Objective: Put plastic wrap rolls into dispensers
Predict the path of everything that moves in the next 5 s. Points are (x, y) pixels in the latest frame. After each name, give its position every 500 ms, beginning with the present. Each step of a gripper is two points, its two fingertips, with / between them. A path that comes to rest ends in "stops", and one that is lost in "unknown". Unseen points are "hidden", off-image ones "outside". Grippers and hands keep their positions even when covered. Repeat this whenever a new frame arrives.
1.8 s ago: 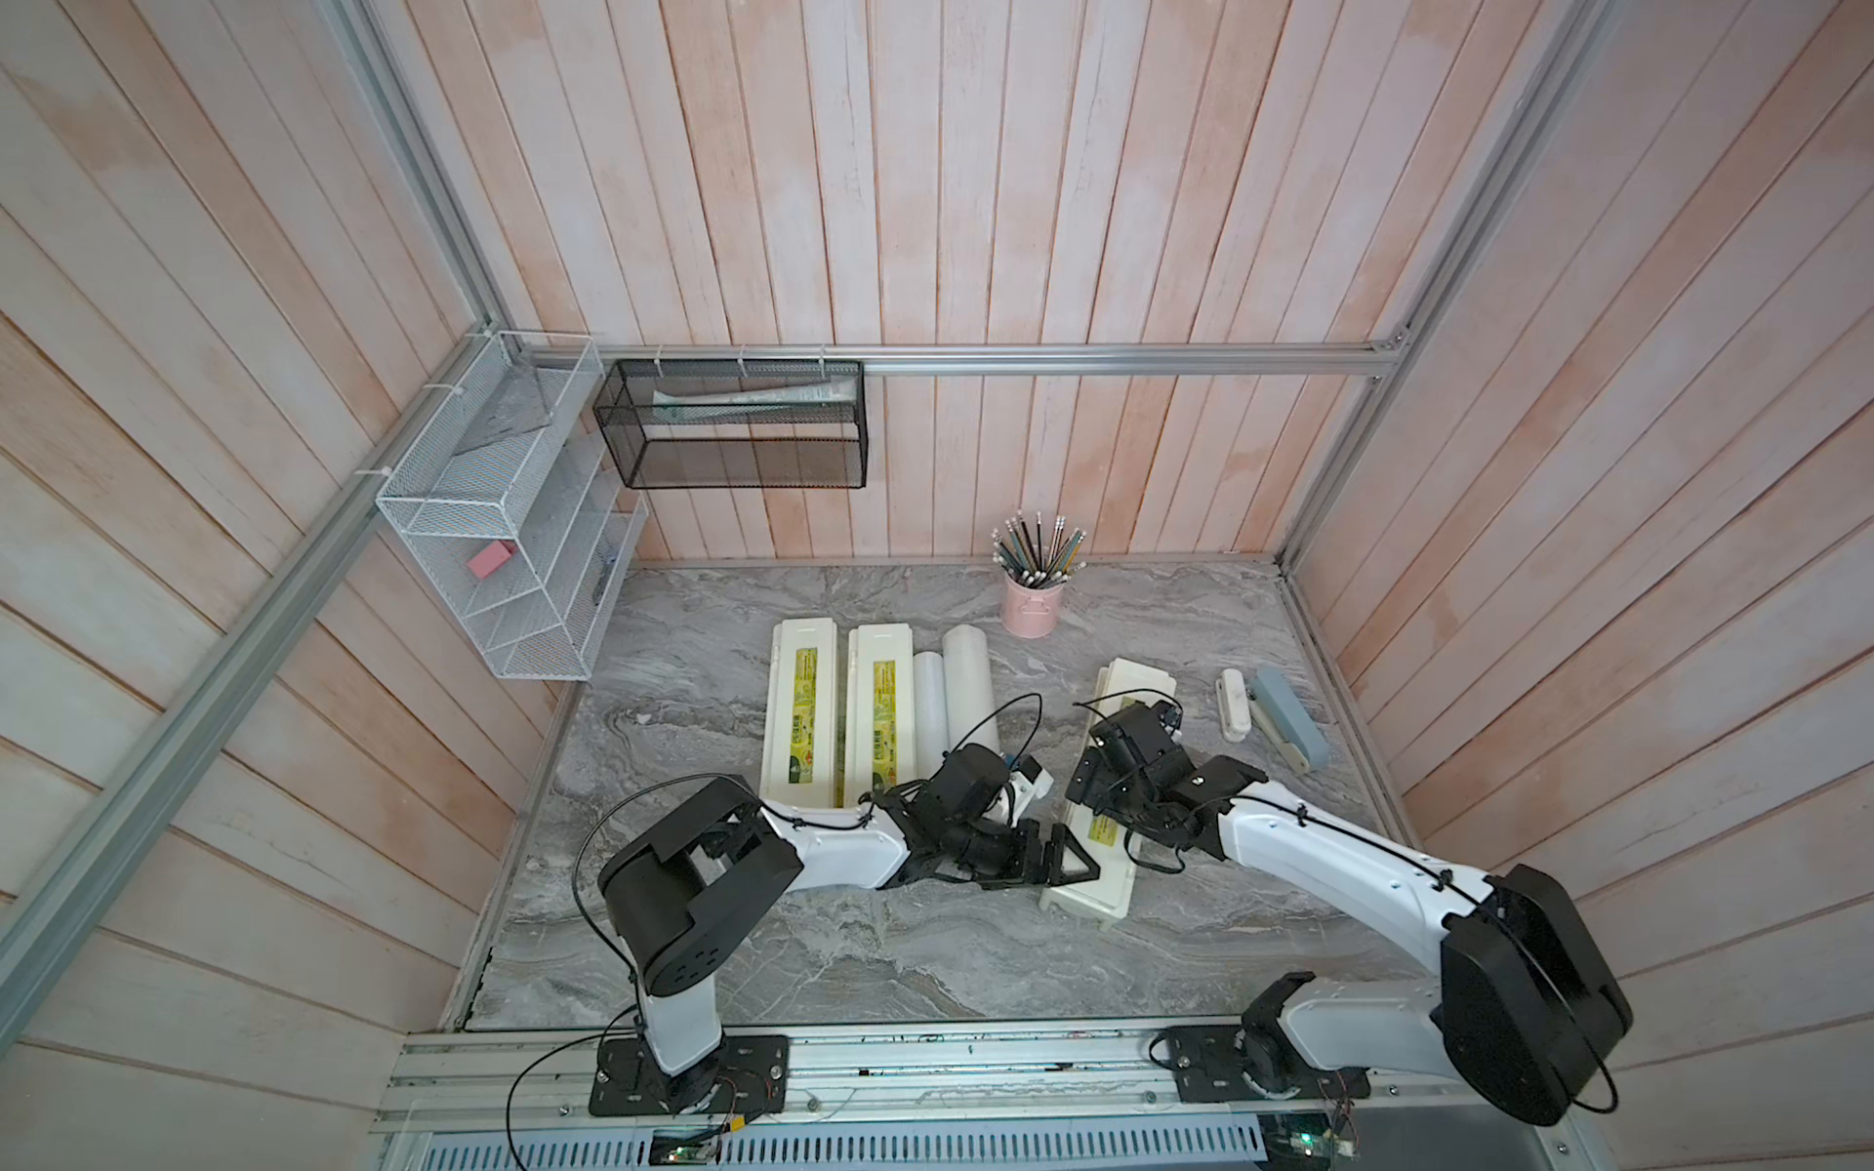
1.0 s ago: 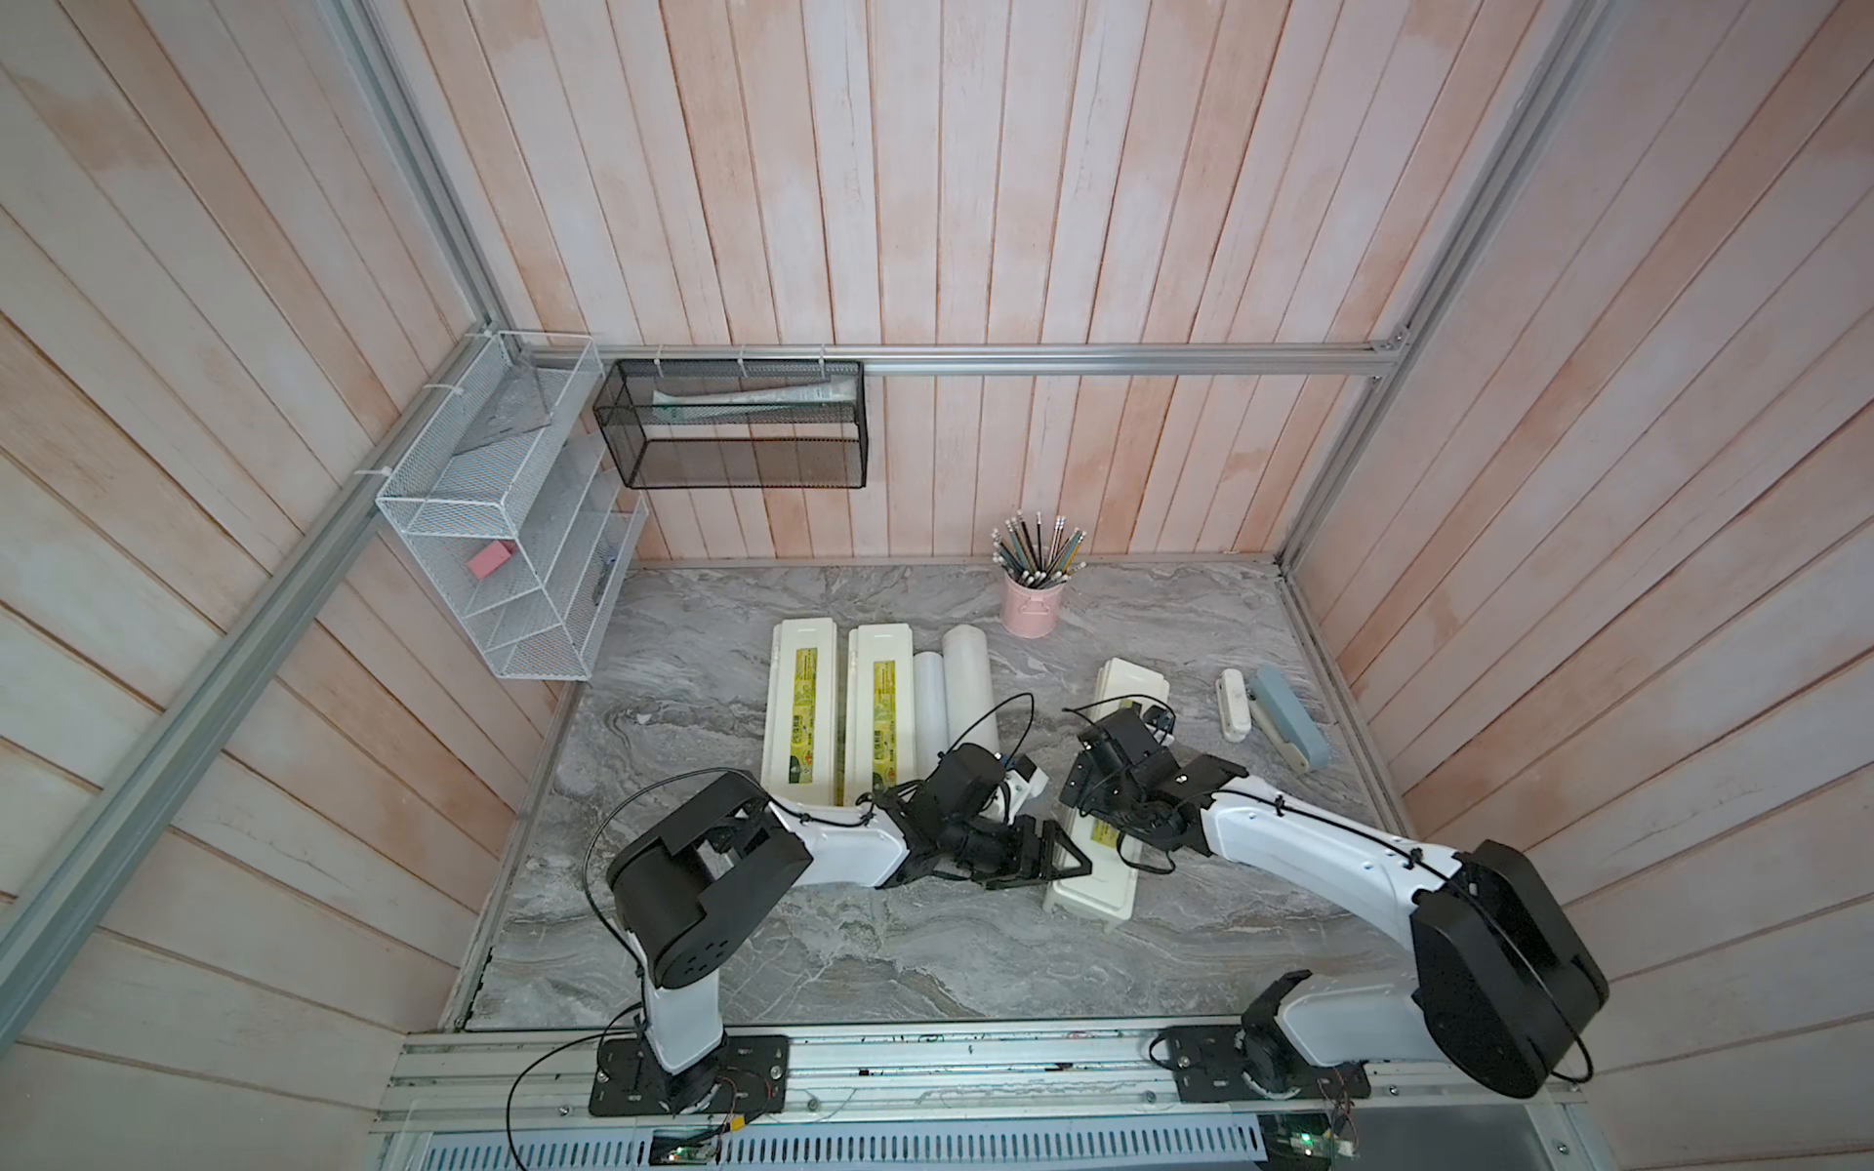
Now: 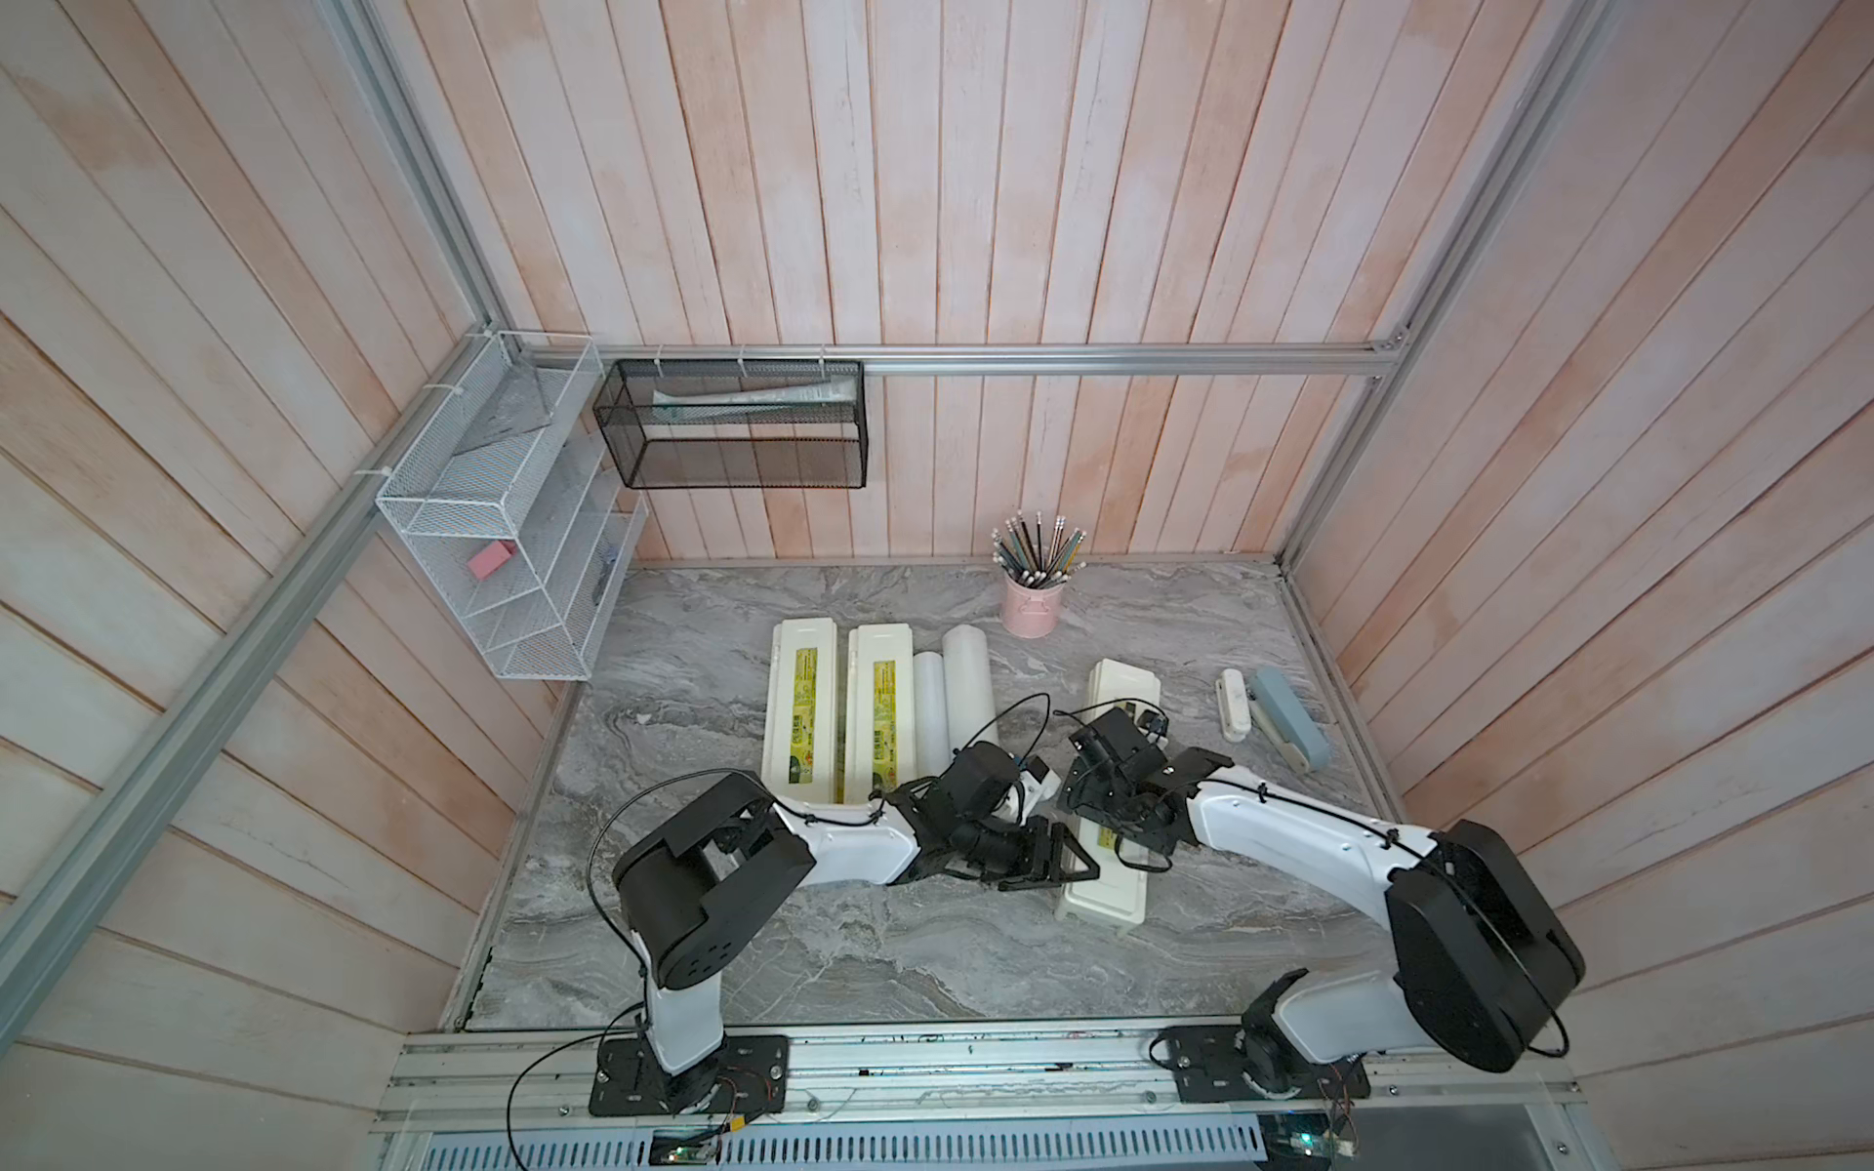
robot's right gripper: (1072, 793)/(1140, 822) (1079, 797)/(1149, 824) (1089, 779)/(1159, 804) (1112, 785)/(1171, 812) (1127, 850)/(1160, 872) (1116, 857)/(1151, 884) (1115, 852)/(1142, 876) (1110, 854)/(1138, 877) (1104, 849)/(1132, 871) stops

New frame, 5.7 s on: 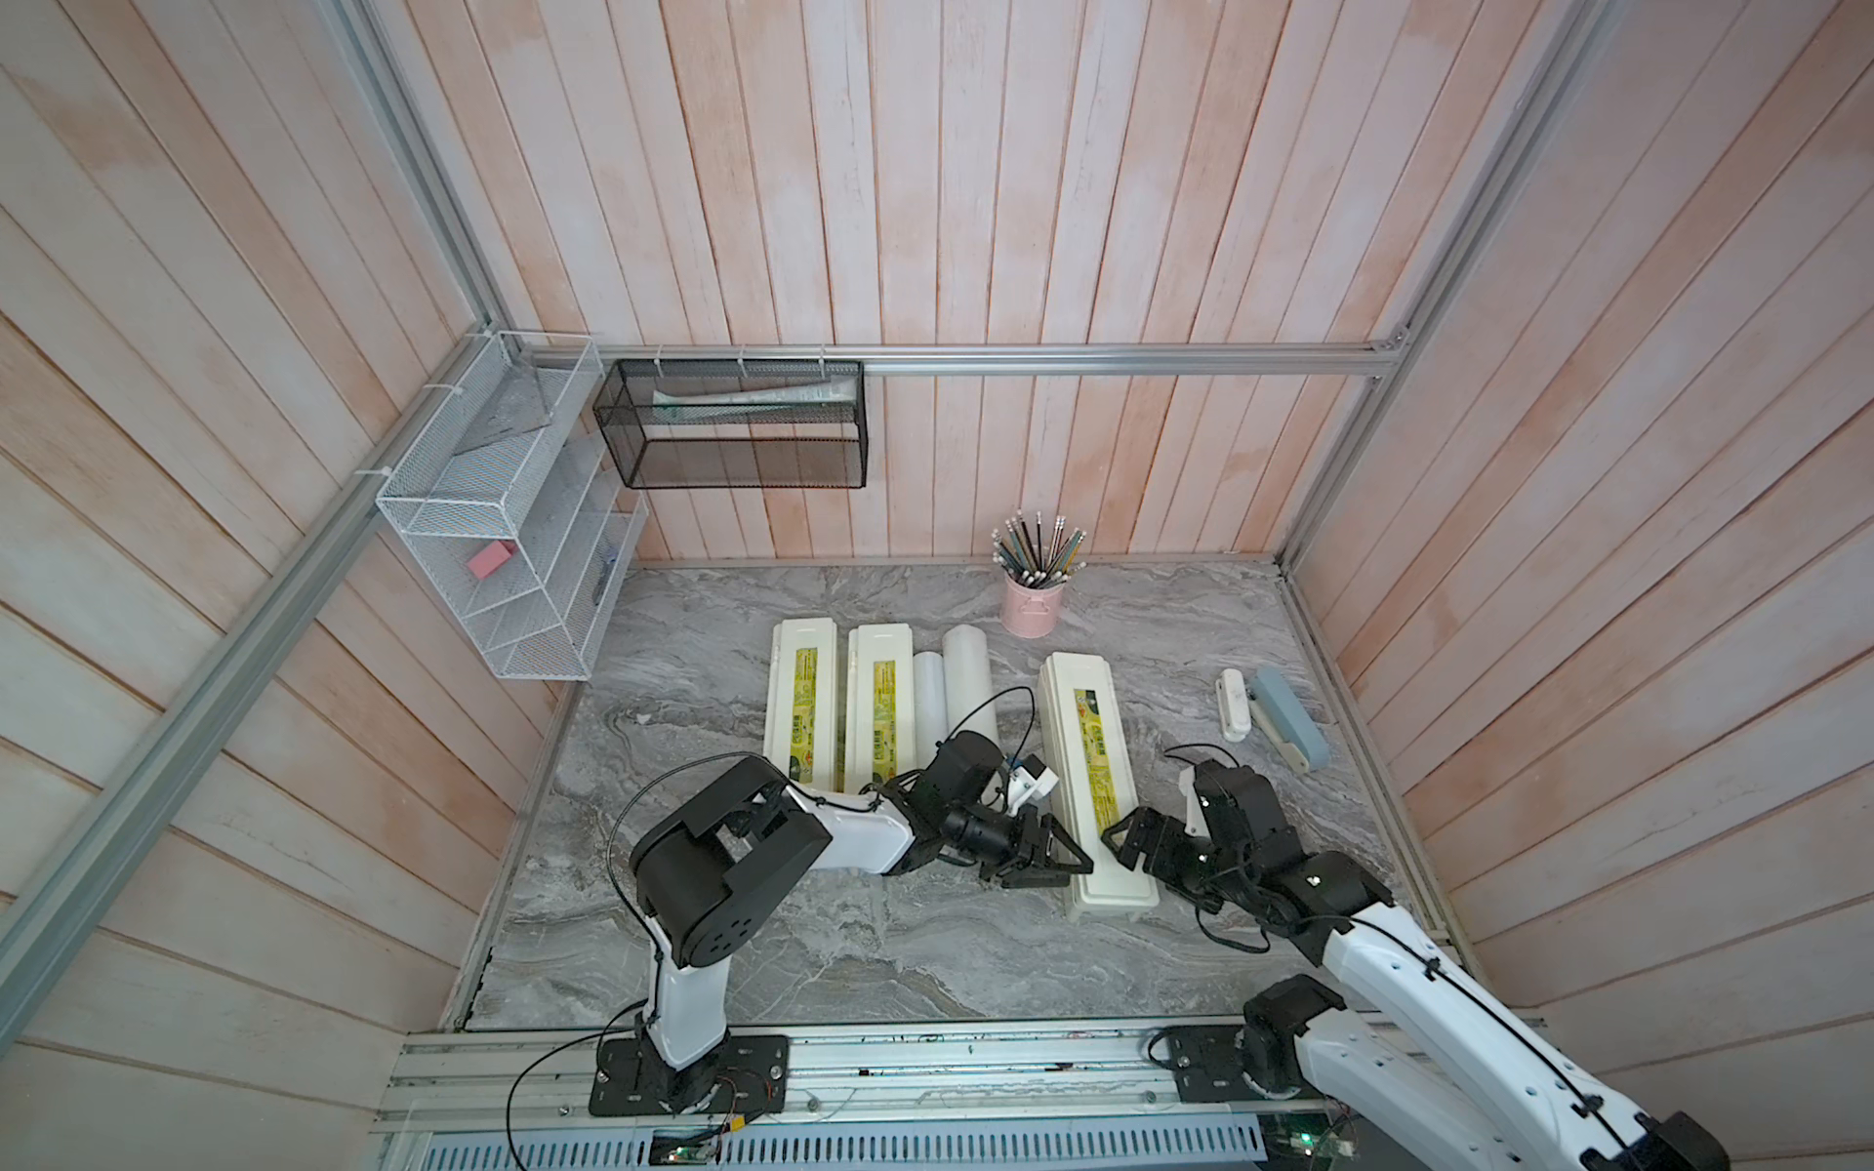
robot's left gripper: (1069, 878)/(1091, 867) (1054, 861)/(1085, 849) (1039, 839)/(1071, 826) (1034, 835)/(1067, 822) (1023, 853)/(1056, 840) (1031, 857)/(1063, 847) stops
robot's right gripper: (1107, 835)/(1160, 867) (1101, 823)/(1162, 848) (1082, 830)/(1146, 845) (1078, 838)/(1144, 847) (1077, 831)/(1142, 840) (1074, 831)/(1139, 839) (1071, 835)/(1140, 840) (1072, 837)/(1142, 843) (1077, 827)/(1145, 834) (1074, 833)/(1141, 840) (1070, 847)/(1144, 854)

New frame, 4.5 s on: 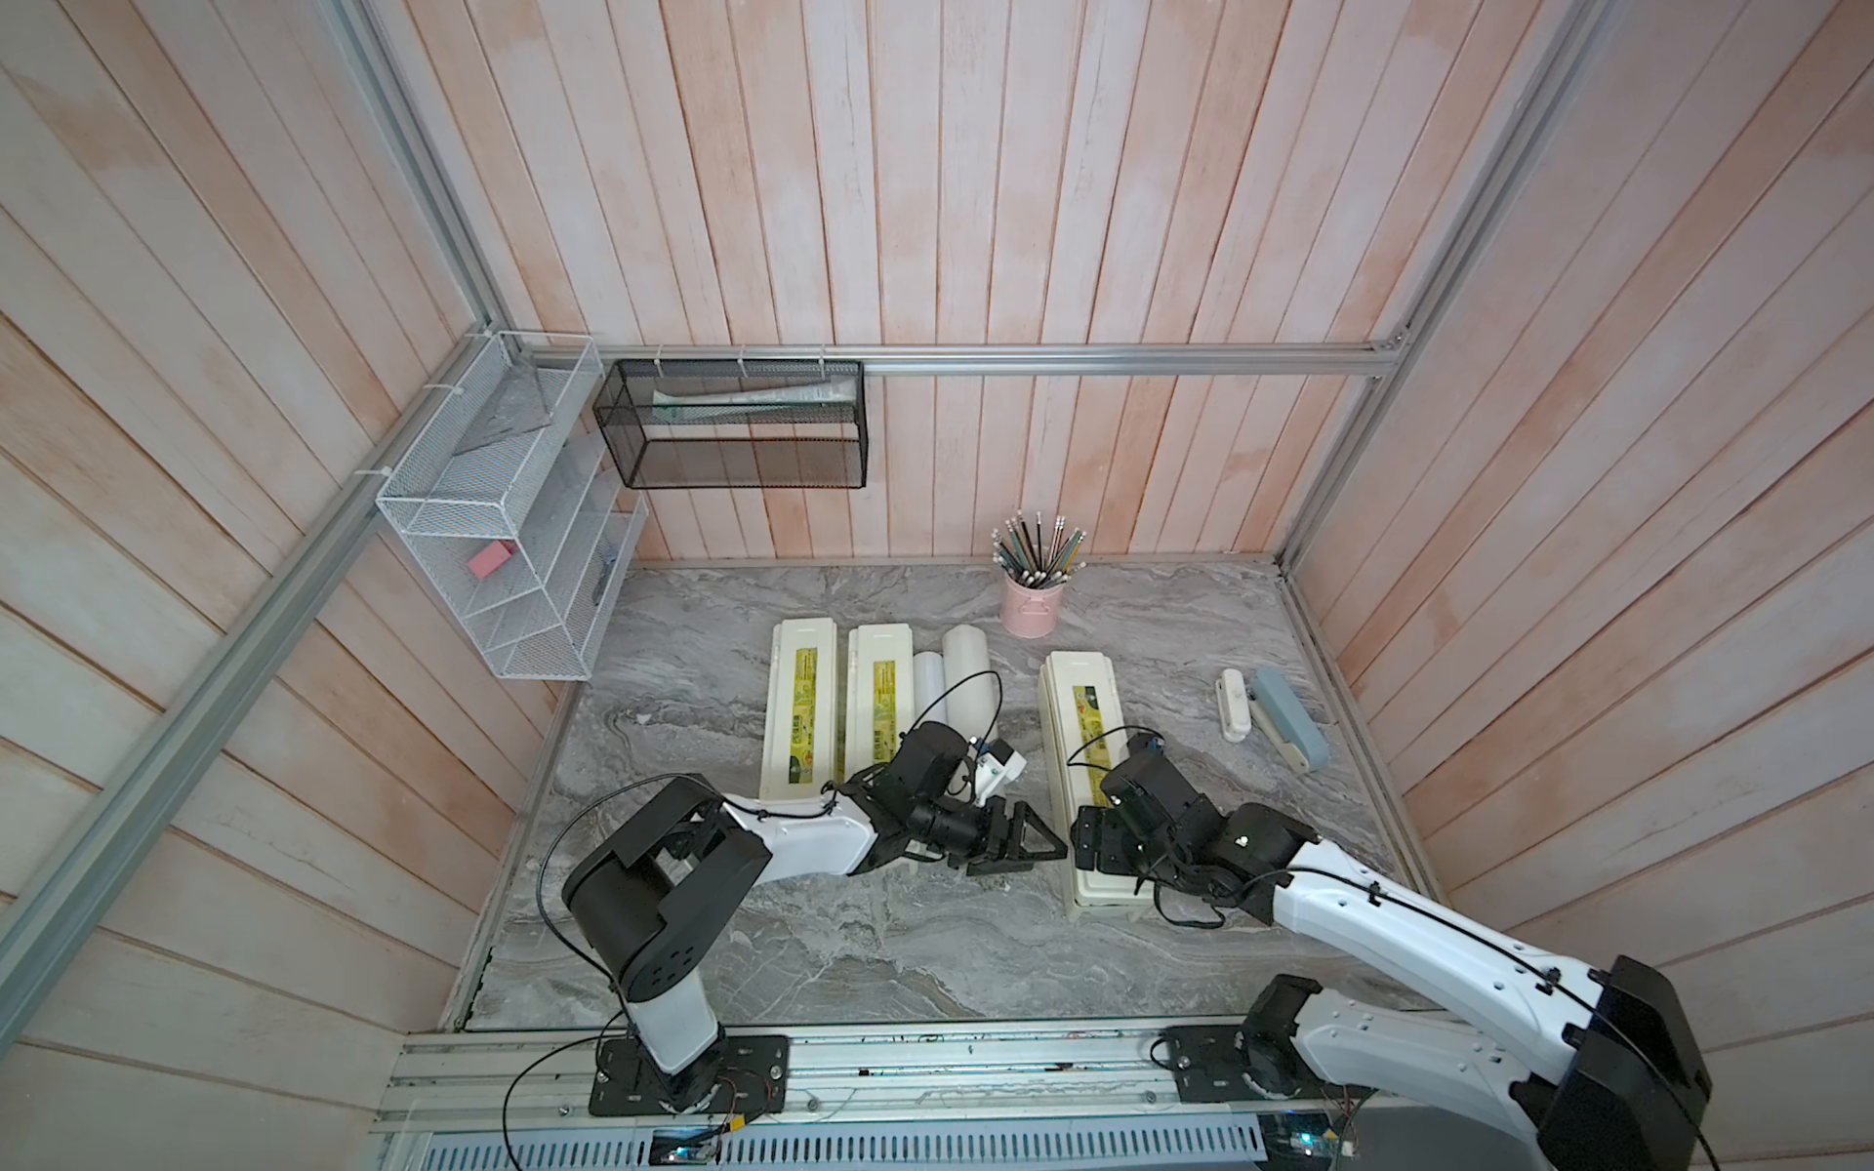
robot's left gripper: (1034, 863)/(1066, 853) (1035, 862)/(1067, 852) (1035, 862)/(1067, 852) (1035, 864)/(1066, 854) (1036, 865)/(1067, 855) (1027, 852)/(1060, 836) (1034, 846)/(1073, 825) (1052, 839)/(1093, 819) (1048, 846)/(1093, 826) (1044, 848)/(1083, 835) (1048, 849)/(1082, 839)
robot's right gripper: (1075, 833)/(1142, 839) (1069, 846)/(1143, 852) (1074, 850)/(1150, 856) (1079, 848)/(1147, 853) (1079, 842)/(1145, 846) (1072, 848)/(1141, 851) (1074, 851)/(1146, 853) (1060, 861)/(1132, 857) (1052, 863)/(1123, 854) (1046, 862)/(1119, 850) (1045, 844)/(1116, 839)

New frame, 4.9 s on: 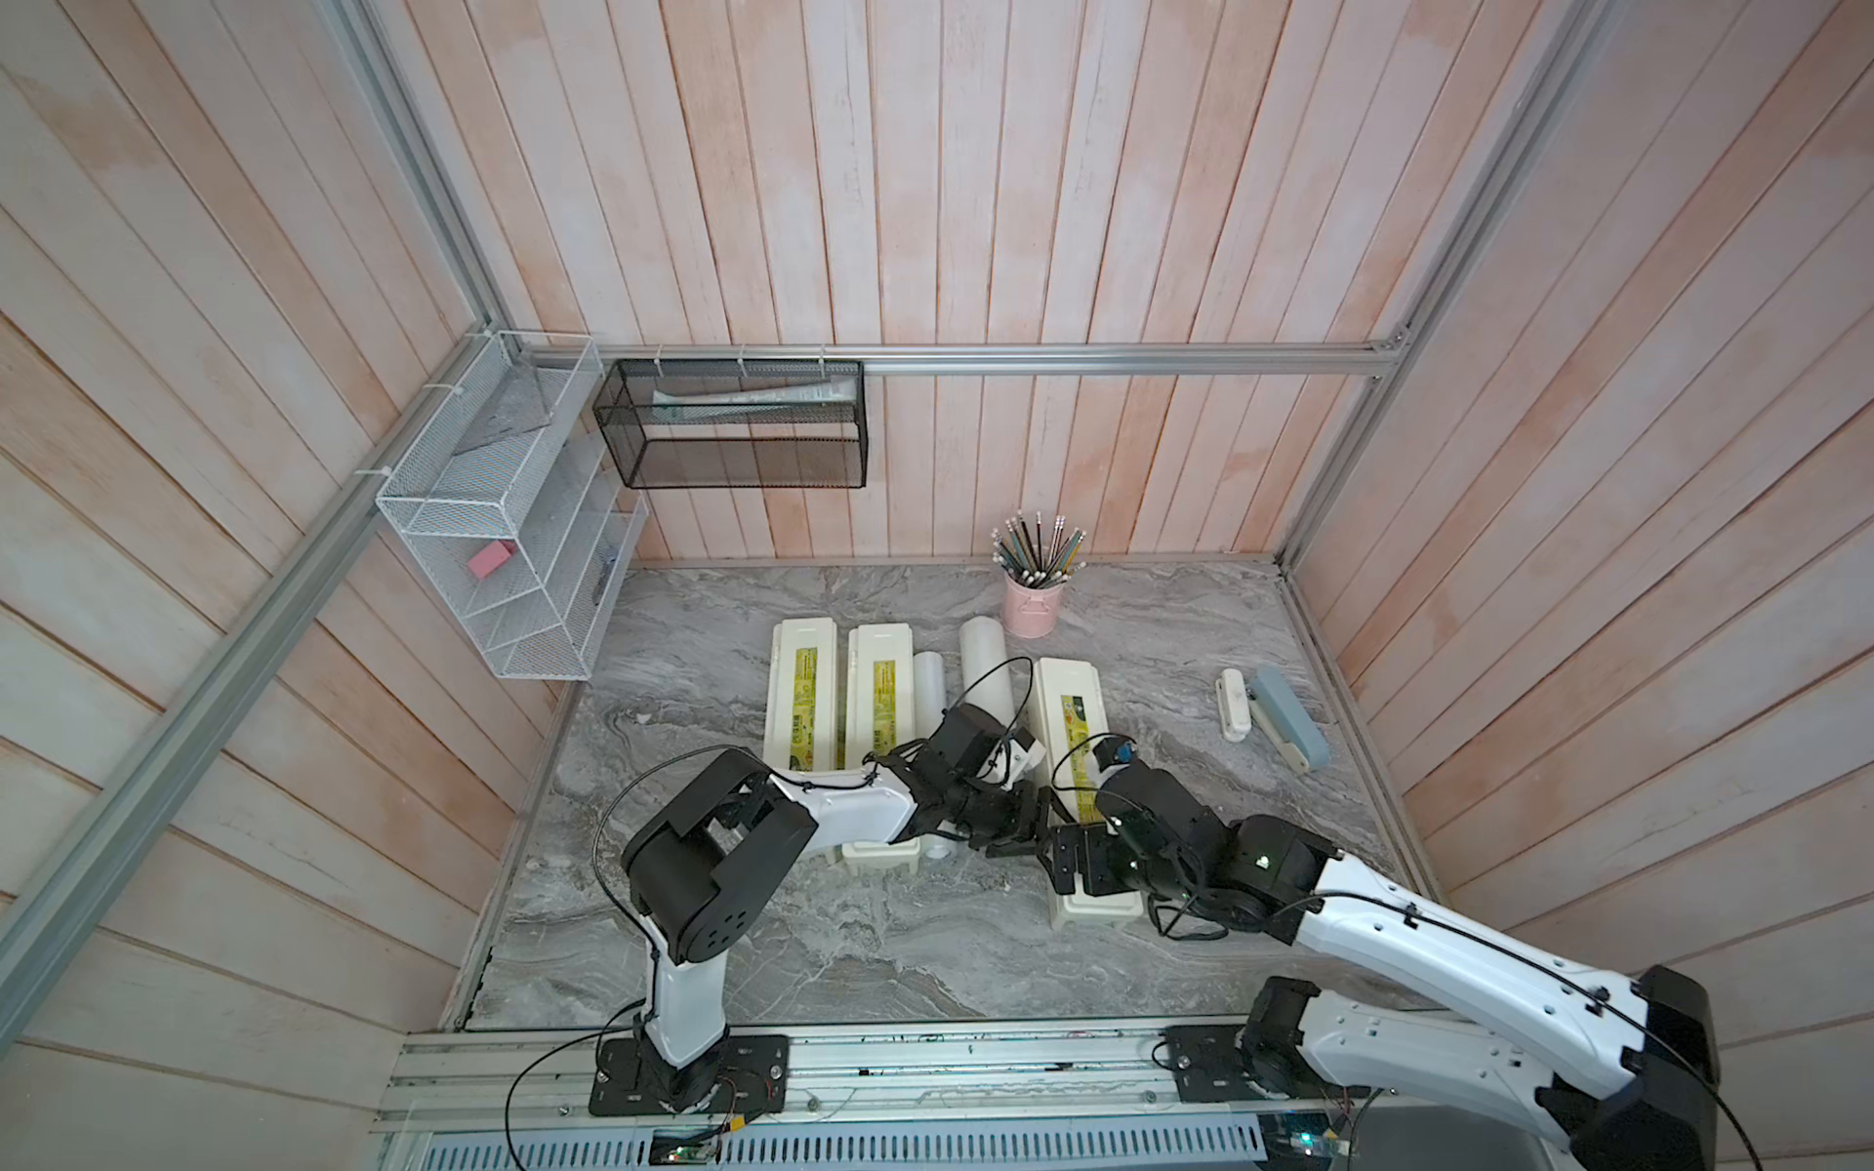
thick white plastic wrap roll: (990, 714) (990, 714) (990, 714) (990, 714) (989, 709) (987, 685) (977, 678) stops
robot's left gripper: (1047, 848)/(1082, 839) (1048, 849)/(1081, 840) (1050, 849)/(1080, 840) (1052, 849)/(1079, 840) (1052, 850)/(1080, 840) (1040, 802)/(1082, 790) (1016, 784)/(1061, 768) (1051, 715)/(1094, 697) (1032, 702)/(1076, 683) (1045, 702)/(1082, 686) (1049, 706)/(1078, 693)
robot's right gripper: (1040, 848)/(1111, 841) (1100, 834)/(1160, 850) (1090, 855)/(1135, 874) (1086, 859)/(1122, 877) (1087, 848)/(1124, 866) (1105, 814)/(1156, 841) (1124, 763)/(1174, 791) (1119, 727)/(1160, 750) (1106, 712)/(1145, 734) (1090, 707)/(1122, 726) (1082, 703)/(1109, 719)

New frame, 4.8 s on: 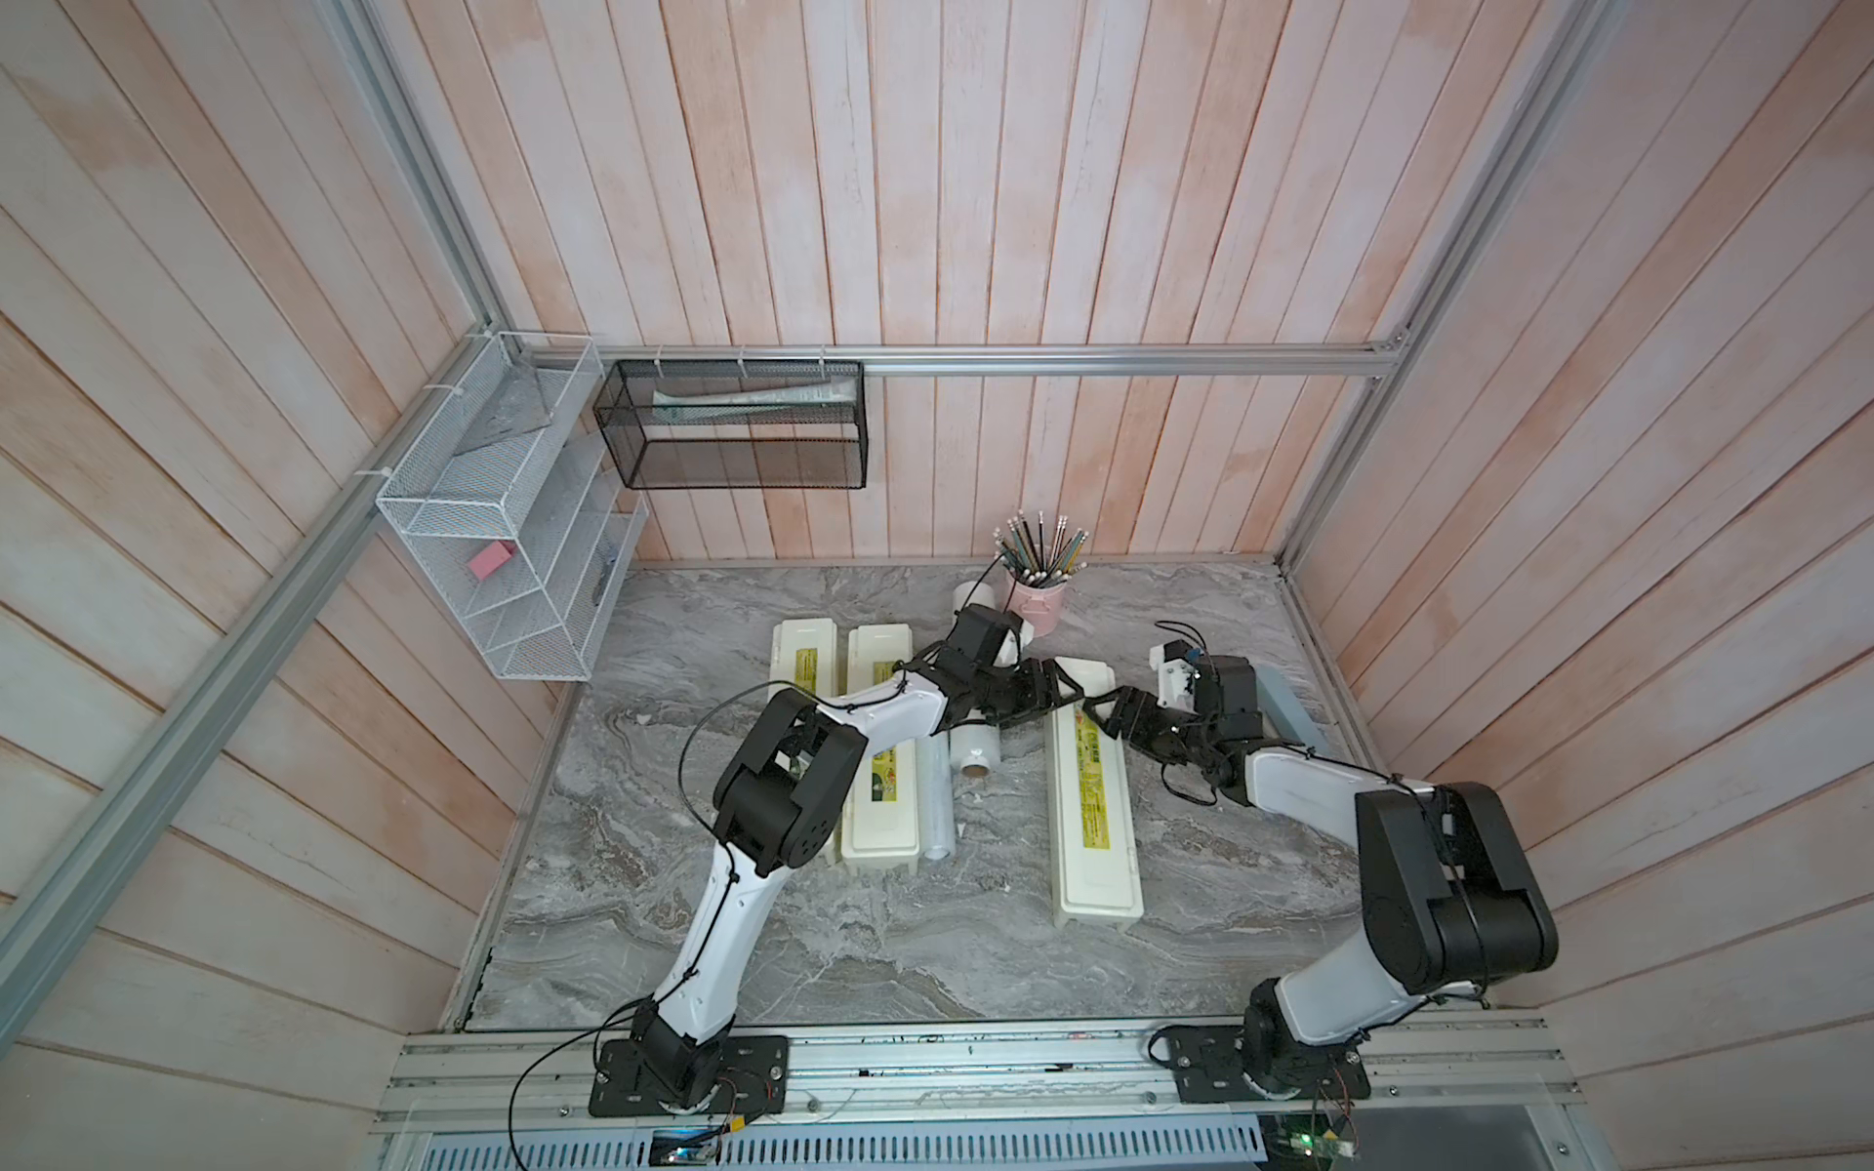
cream dispenser with yellow label: (1089, 787) (1089, 787) (1089, 787) (1089, 787) (1092, 789) (1097, 791) (1114, 792) (1115, 790) (1114, 787) (1123, 785) (1142, 785)
robot's left gripper: (1048, 708)/(1082, 694) (1046, 706)/(1081, 689) (1035, 686)/(1085, 666) (986, 691)/(1034, 668) (970, 714)/(1018, 691) (1006, 707)/(1047, 682) (1040, 729)/(1077, 701) (1067, 732)/(1101, 701) (1097, 737)/(1129, 702) (1144, 711)/(1178, 677) (1051, 686)/(1092, 657)
robot's right gripper: (1086, 706)/(1115, 722) (1083, 694)/(1115, 712) (1084, 683)/(1140, 697) (1048, 751)/(1114, 758) (1058, 769)/(1117, 774) (1064, 771)/(1118, 774) (1082, 772)/(1132, 775) (1079, 767)/(1127, 770) (1078, 746)/(1139, 753) (1140, 750)/(1206, 763) (1090, 769)/(1154, 771)

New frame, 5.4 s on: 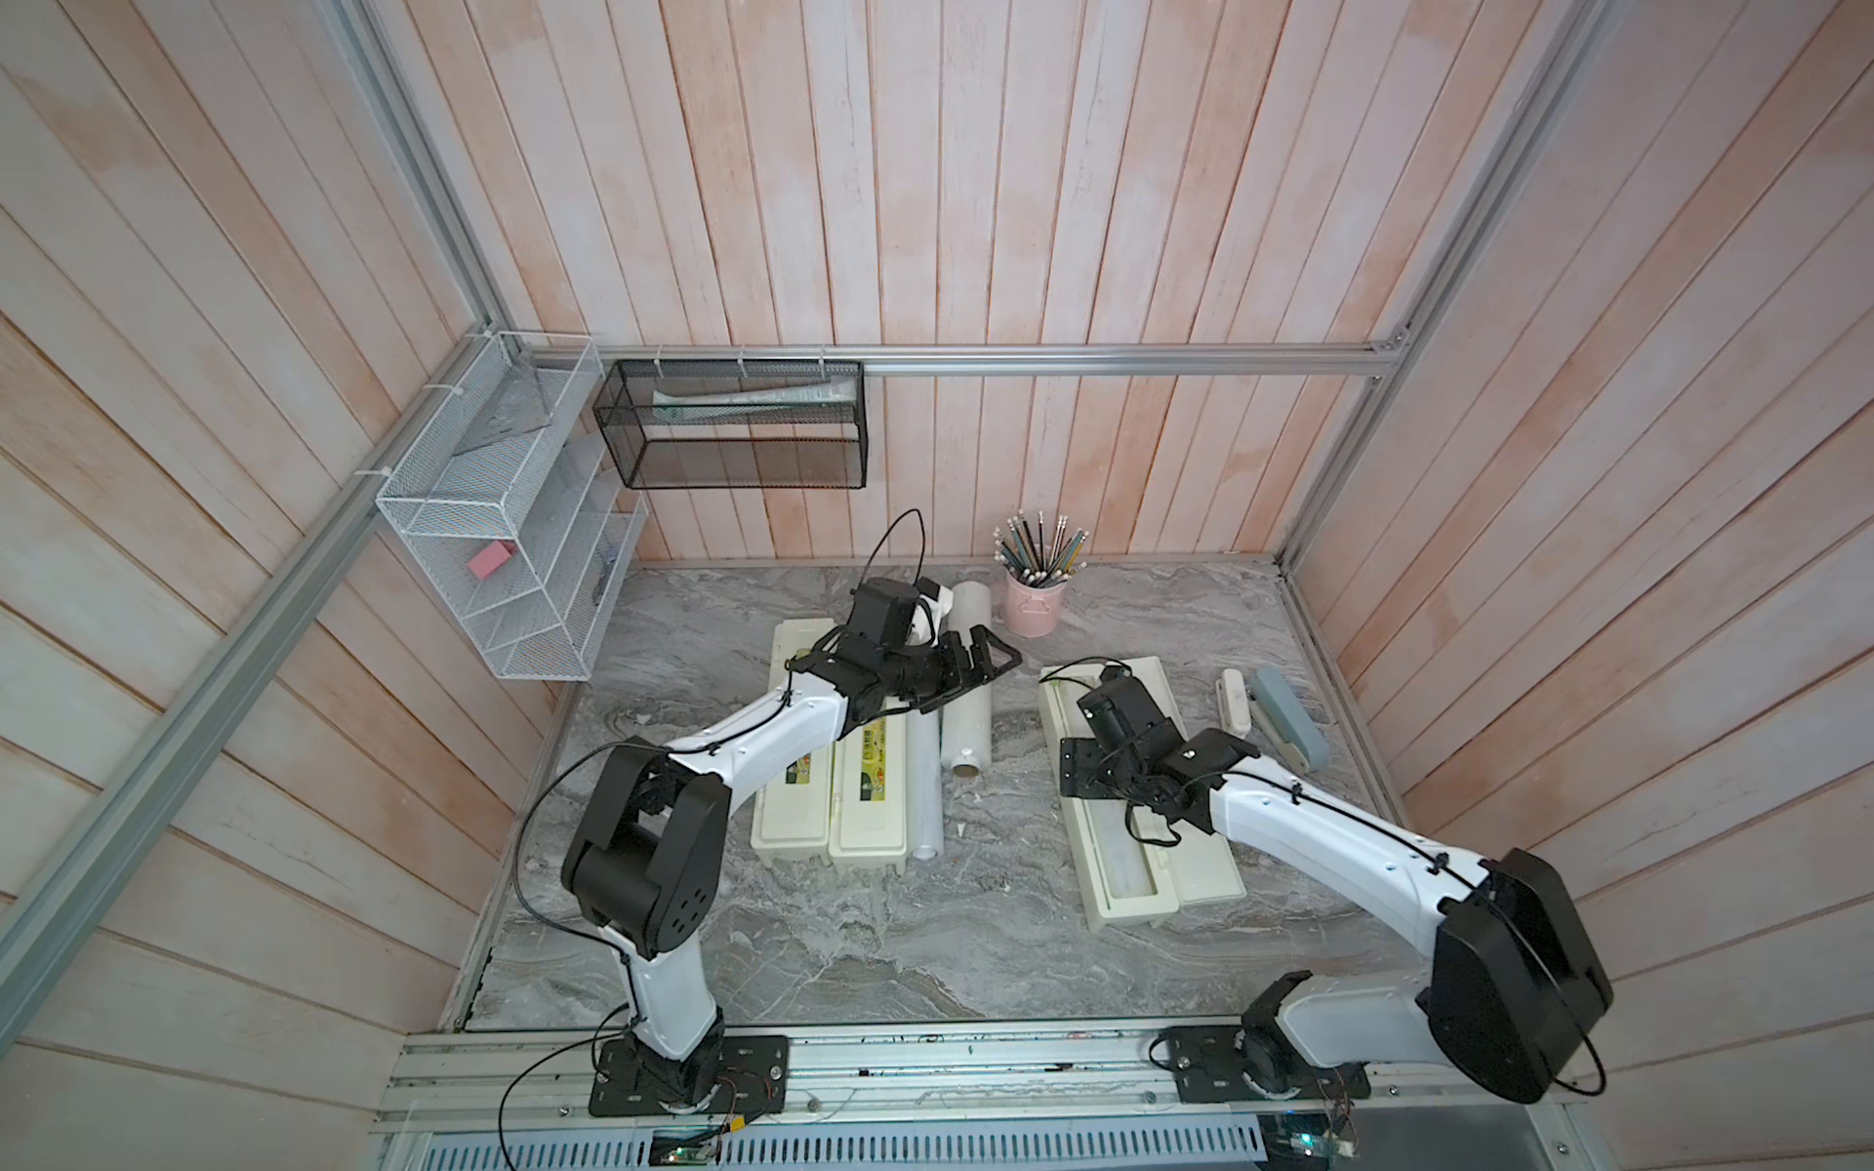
cream dispenser with yellow label: (1142, 785) (1145, 785) (1174, 773) (1195, 750) stops
cream dispenser with yellow label: (870, 741) (870, 741) (870, 741) (870, 741) (870, 741) (870, 741) (870, 741) (870, 741) (895, 744) (923, 749) (925, 749)
thick white plastic wrap roll: (966, 676) (966, 676) (966, 676) (966, 676) (966, 676) (966, 676) (966, 676) (966, 676) (989, 675) (1014, 674) (1019, 673)
thin bluish plastic wrap roll: (922, 755) (922, 755) (922, 755) (922, 755) (922, 755) (922, 755) (922, 755) (922, 755) (953, 757) (986, 758) (993, 758)
robot's left gripper: (972, 682)/(1020, 658) (939, 706)/(987, 681) (933, 712)/(981, 688) (919, 709)/(966, 683) (889, 712)/(939, 686) (805, 711)/(857, 677) (755, 743)/(808, 704) (748, 756)/(801, 716) (762, 759)/(815, 720) (781, 755)/(833, 719) (779, 743)/(832, 710)
robot's right gripper: (1064, 763)/(1126, 763) (1056, 759)/(1113, 759) (1098, 743)/(1151, 745) (1115, 722)/(1167, 719) (1088, 679)/(1157, 672) (930, 673)/(997, 671) (828, 707)/(897, 704) (841, 724)/(906, 722) (872, 728)/(924, 727) (901, 732)/(969, 728) (881, 779)/(951, 773)

